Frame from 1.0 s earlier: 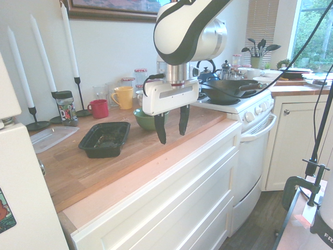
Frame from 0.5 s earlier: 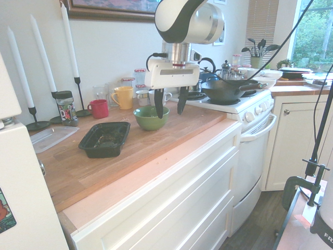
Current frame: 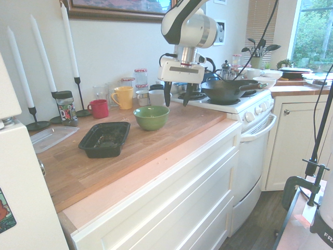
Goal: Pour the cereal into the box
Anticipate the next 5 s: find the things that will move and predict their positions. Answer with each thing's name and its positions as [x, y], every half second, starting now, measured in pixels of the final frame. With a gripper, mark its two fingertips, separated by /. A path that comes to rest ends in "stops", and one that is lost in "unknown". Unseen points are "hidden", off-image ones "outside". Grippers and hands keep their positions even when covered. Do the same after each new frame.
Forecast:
green bowl: [151, 118] [151, 118] [151, 118] [151, 118] [148, 117] [144, 106] [137, 98] [128, 98] [119, 97] [116, 98] [114, 98]
brown cereal pieces: hidden hidden hidden hidden [146, 119] [144, 109] [137, 103] [129, 105] [120, 108] [116, 117] [113, 127]
robot gripper: [168, 107]/[185, 106] [165, 110]/[180, 112] [163, 114]/[175, 117] [162, 117]/[170, 121] [159, 116]/[164, 119] [156, 105]/[160, 107] [148, 95]/[152, 96] [137, 90]/[140, 89] [126, 84]/[129, 83] [122, 84]/[125, 82] [121, 84]/[124, 83]

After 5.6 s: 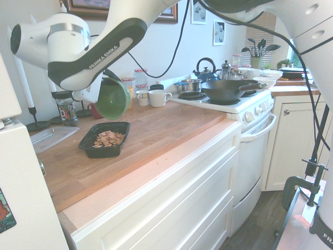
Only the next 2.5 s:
green bowl: [111, 99] [133, 98] [148, 104] [151, 107] [155, 111] [155, 112]
robot gripper: [120, 85]/[123, 83] [144, 92]/[148, 91] [159, 103]/[162, 103] [161, 106]/[165, 107] [165, 109]/[168, 110] [165, 110]/[170, 112]

